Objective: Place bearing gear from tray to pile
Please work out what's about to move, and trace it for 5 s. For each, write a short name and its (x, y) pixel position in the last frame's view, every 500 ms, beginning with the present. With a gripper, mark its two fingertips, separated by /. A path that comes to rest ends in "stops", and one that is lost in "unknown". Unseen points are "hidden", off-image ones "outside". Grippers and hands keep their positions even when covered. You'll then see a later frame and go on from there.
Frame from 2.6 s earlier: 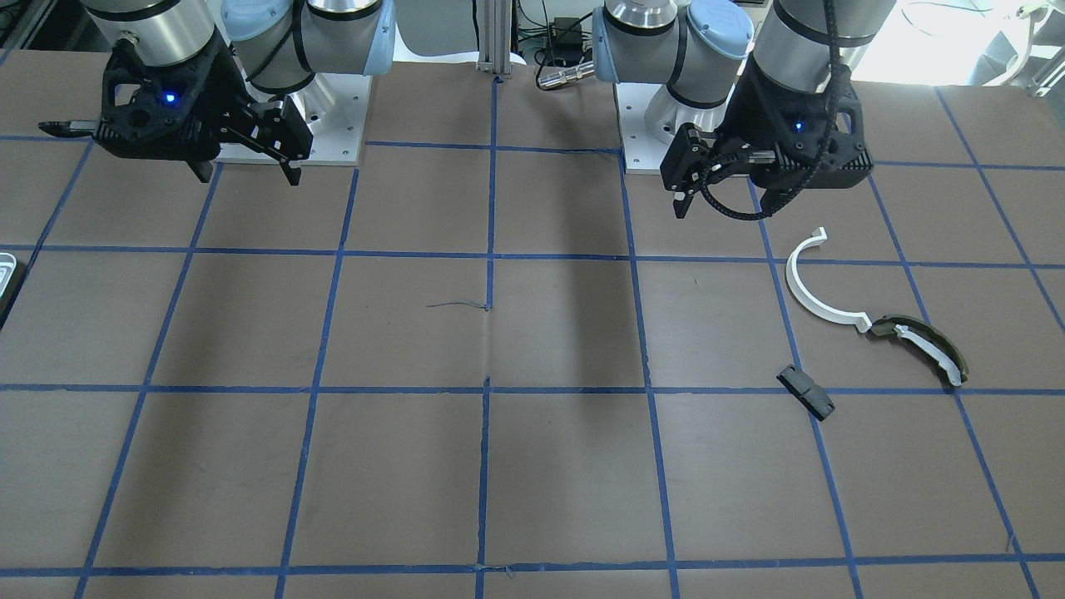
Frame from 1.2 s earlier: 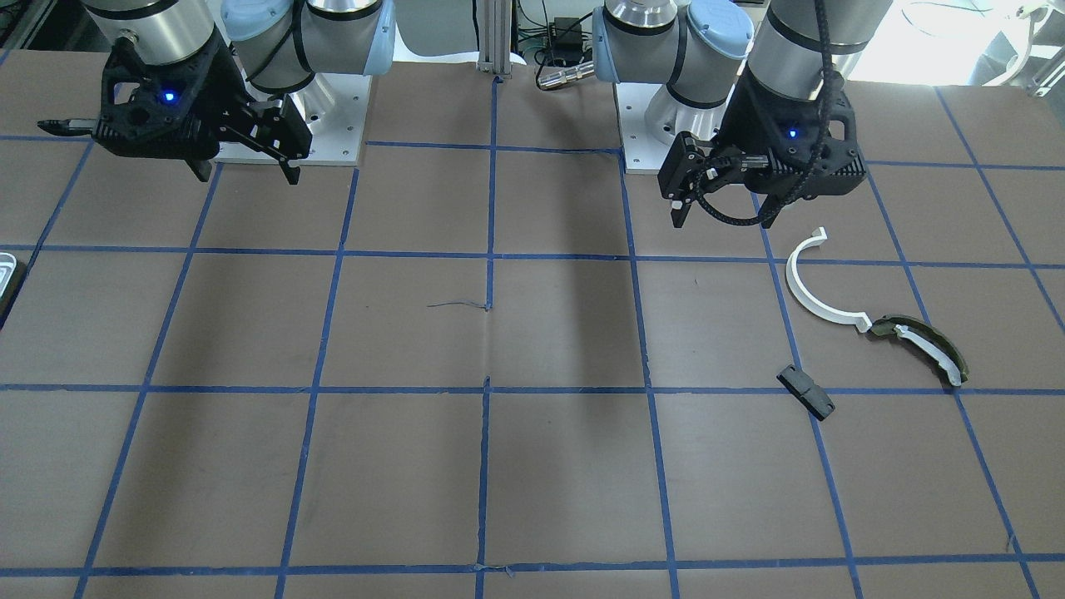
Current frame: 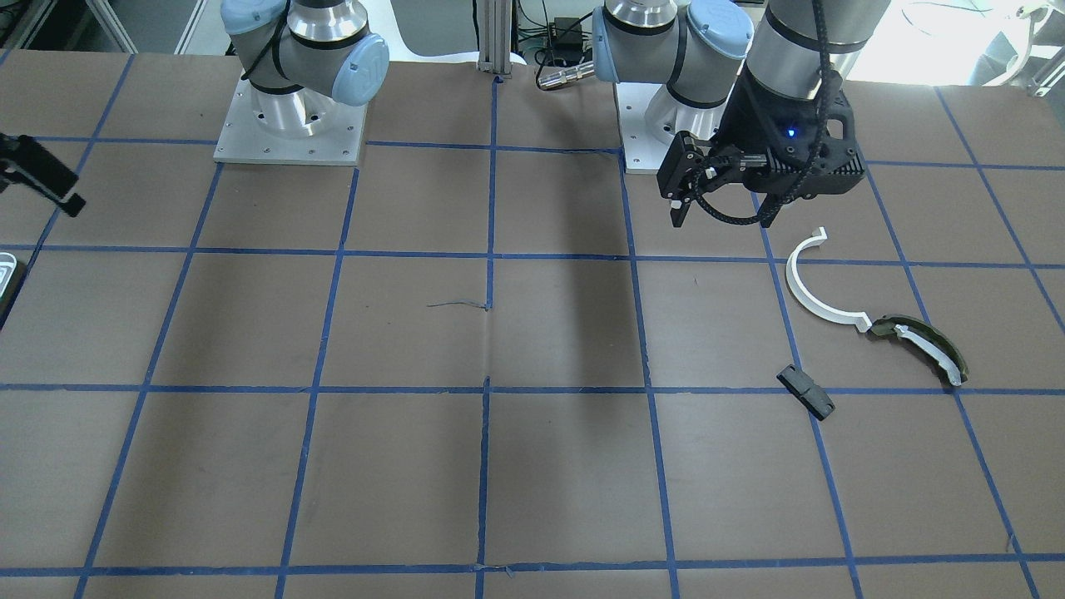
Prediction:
robot's right gripper: (74, 211)/(5, 190) outside outside outside outside outside outside outside outside outside (107, 376)/(90, 371)

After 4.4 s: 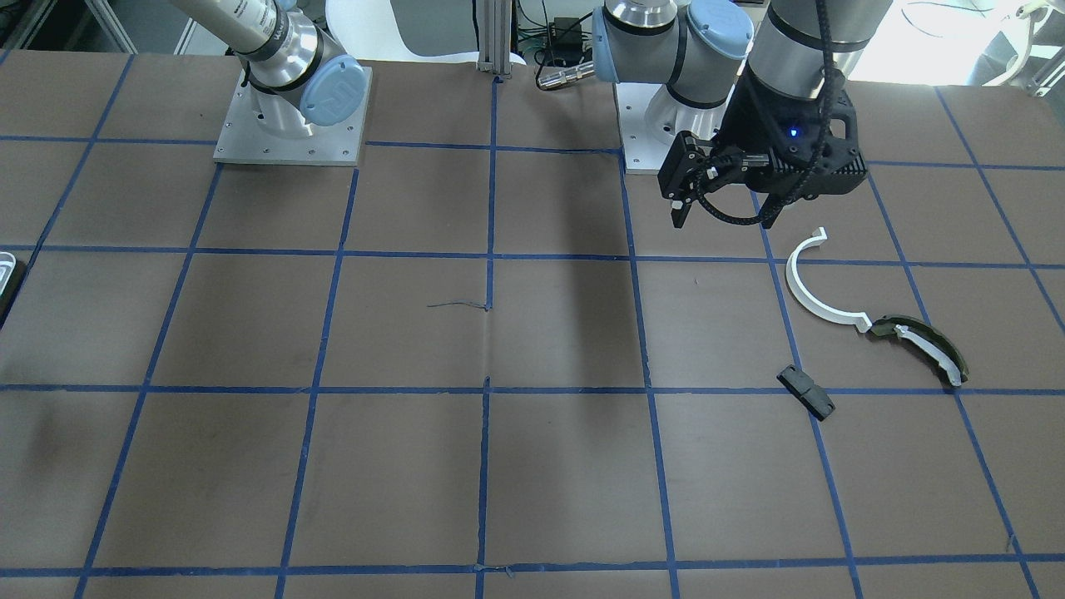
robot's left gripper: (758, 224)/(679, 223) (758, 224)/(679, 223) (758, 224)/(679, 223) (758, 224)/(679, 223) (747, 239)/(671, 238) (710, 287)/(645, 287) (676, 310)/(617, 311) (595, 319)/(539, 322) (540, 329)/(485, 332) (529, 330)/(477, 333) (510, 337)/(491, 338)
robot's right gripper: outside (50, 368)/(33, 362) (299, 370)/(283, 365) (443, 344)/(428, 340) (498, 323)/(483, 321) (506, 321)/(491, 319) (498, 343)/(444, 336) (359, 380)/(292, 378) (146, 394)/(86, 376) (1, 353)/outside outside

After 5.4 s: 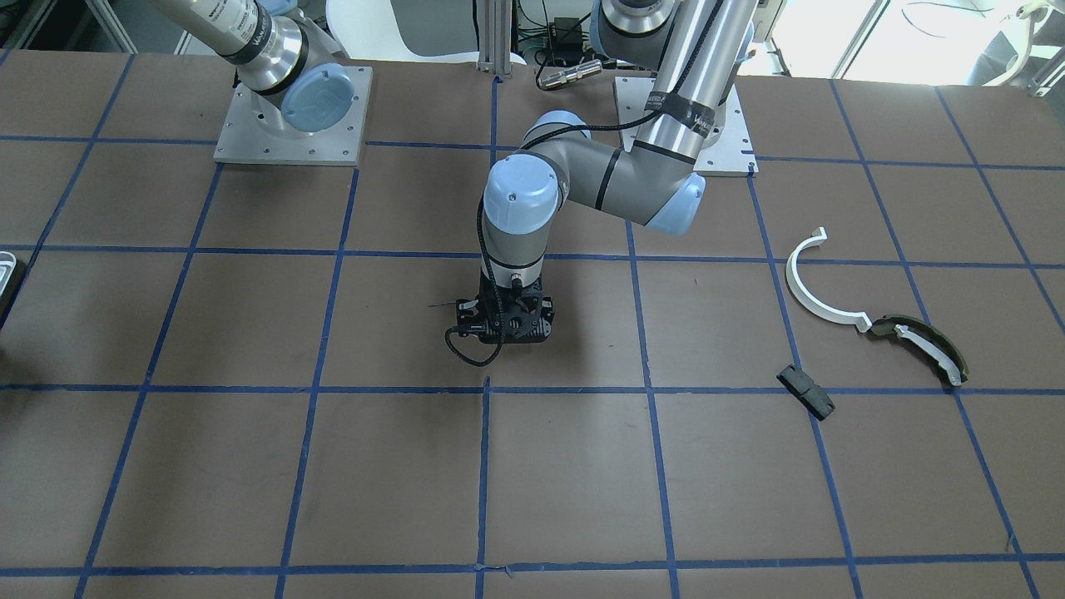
robot's left gripper: (511, 344)/(493, 345) (613, 380)/(594, 381) (753, 396)/(734, 396) (825, 380)/(806, 377) (830, 355)/(813, 353) (859, 353)/(809, 346) (868, 314)/(808, 308) (804, 261)/(732, 261) (739, 239)/(661, 231) (731, 233)/(653, 225) (730, 232)/(653, 224)
robot's right gripper: outside outside outside outside outside outside outside (55, 373)/(39, 368) (319, 373)/(303, 368) (476, 336)/(461, 332) (523, 340)/(509, 336)

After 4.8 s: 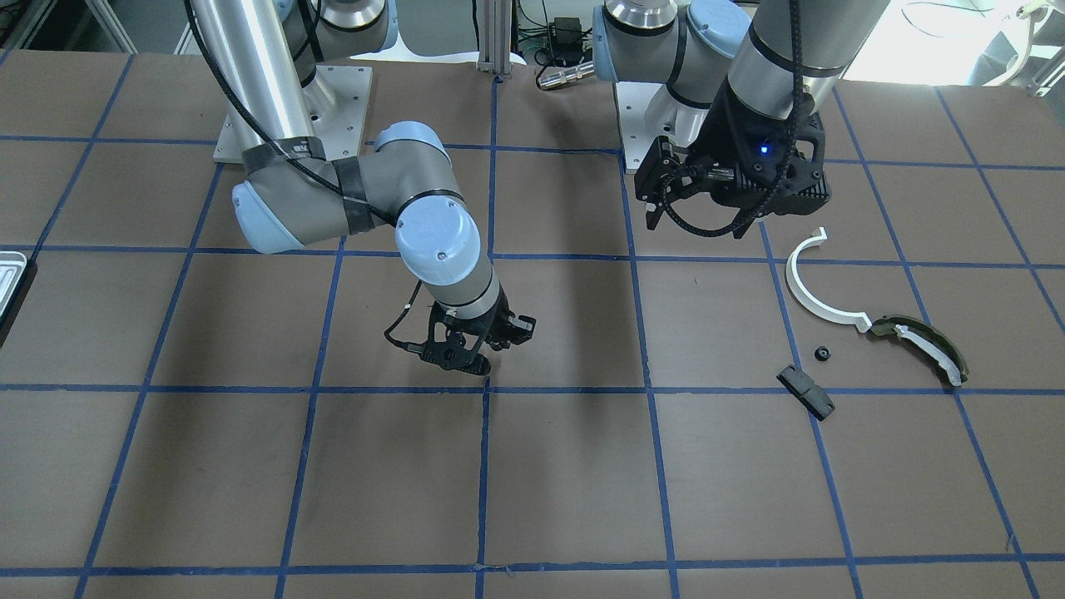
robot's left gripper: (730, 233)/(653, 225) (730, 233)/(653, 225) (727, 240)/(650, 232) (653, 280)/(583, 273) (573, 342)/(513, 339) (547, 350)/(491, 347) (542, 347)/(501, 345) (531, 350)/(515, 349) (548, 355)/(532, 355) (680, 377)/(664, 379) (814, 379)/(798, 377)
robot's right gripper: (509, 341)/(495, 337) (528, 338)/(511, 334) (477, 356)/(419, 341) (296, 308)/(225, 294) (225, 240)/(142, 226) (252, 215)/(170, 202) (281, 197)/(199, 189) (291, 188)/(210, 183) stops

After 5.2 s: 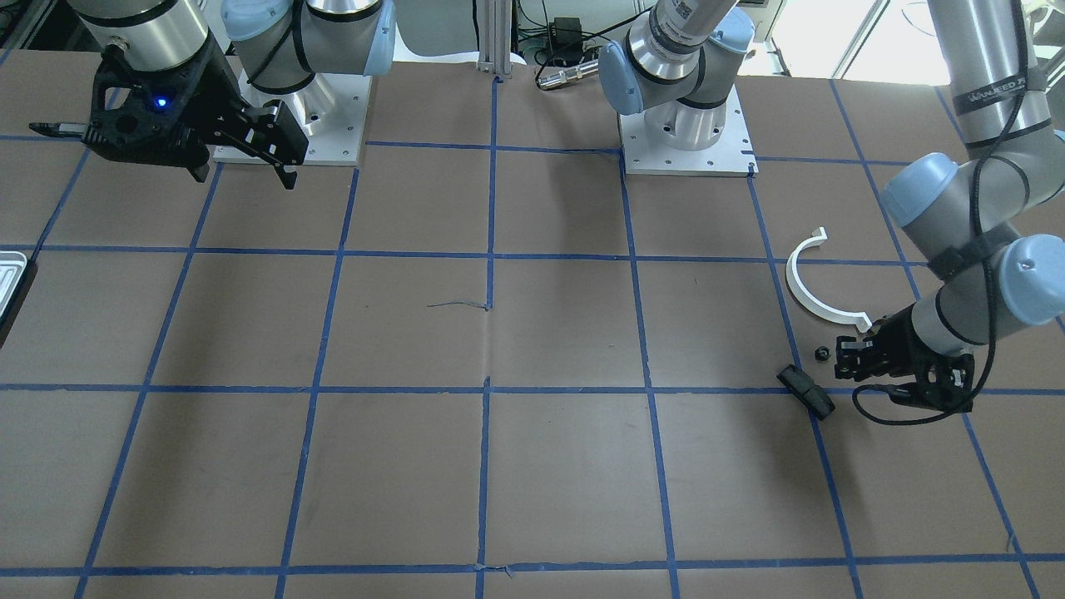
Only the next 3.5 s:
robot's left gripper: (849, 376)/(834, 374) (861, 366)/(847, 364) (865, 361)/(838, 357) (894, 345)/(836, 337) (827, 298)/(760, 303) (757, 233)/(684, 237) (751, 226)/(677, 231) (744, 221)/(670, 227)

